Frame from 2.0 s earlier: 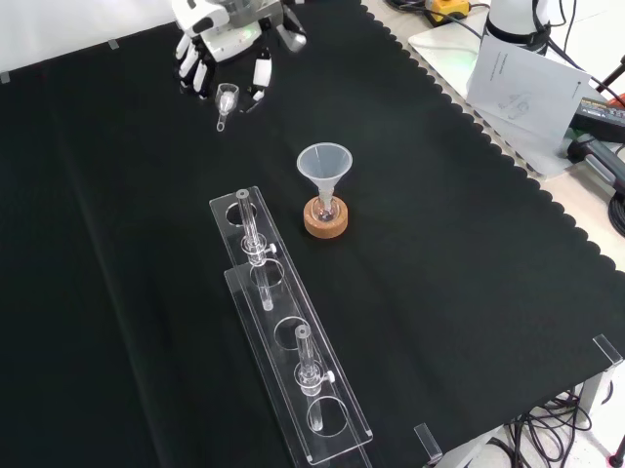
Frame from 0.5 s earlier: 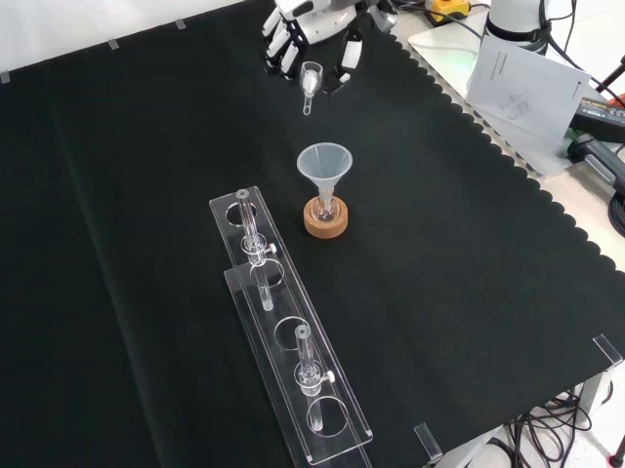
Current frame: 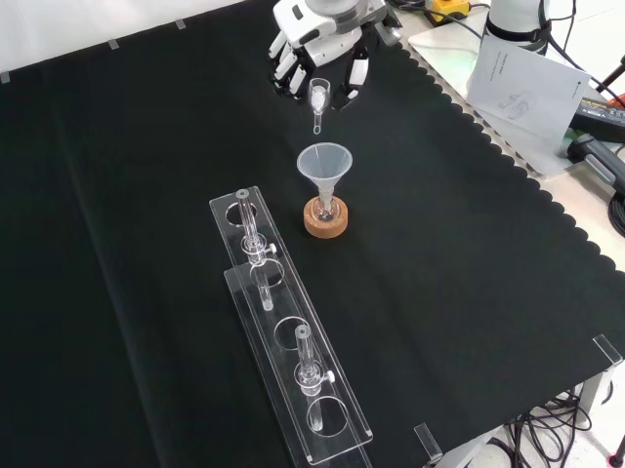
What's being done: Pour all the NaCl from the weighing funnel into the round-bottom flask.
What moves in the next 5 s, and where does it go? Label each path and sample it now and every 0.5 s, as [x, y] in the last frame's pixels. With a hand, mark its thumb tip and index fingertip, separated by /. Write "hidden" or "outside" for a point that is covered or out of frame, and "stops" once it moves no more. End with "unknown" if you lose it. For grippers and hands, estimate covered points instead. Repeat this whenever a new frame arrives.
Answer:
glass weighing funnel: [319, 101] [320, 107] [320, 113] [320, 103] [320, 93] [317, 103] [322, 110] [328, 114] stops
white five-fingered robot hand: [335, 106]/[301, 97] [336, 112]/[302, 103] [337, 117]/[303, 109] [337, 108]/[302, 98] [337, 99]/[301, 89] [335, 107]/[299, 98] [340, 113]/[304, 106] [345, 116]/[309, 111] stops

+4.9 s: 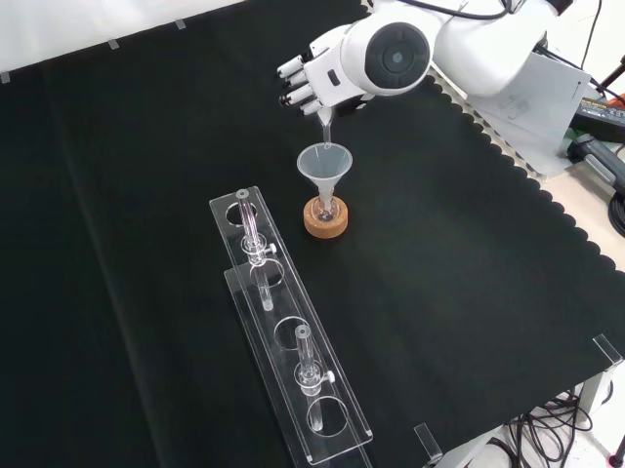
white five-fingered robot hand: [341, 113]/[308, 112] [340, 115]/[307, 116] [340, 115]/[308, 118] [340, 116]/[308, 120] [340, 116]/[309, 121] [341, 117]/[310, 123] [343, 119]/[312, 125] [345, 121]/[315, 128] [344, 119]/[313, 124] [342, 112]/[310, 115] [338, 102]/[304, 98]

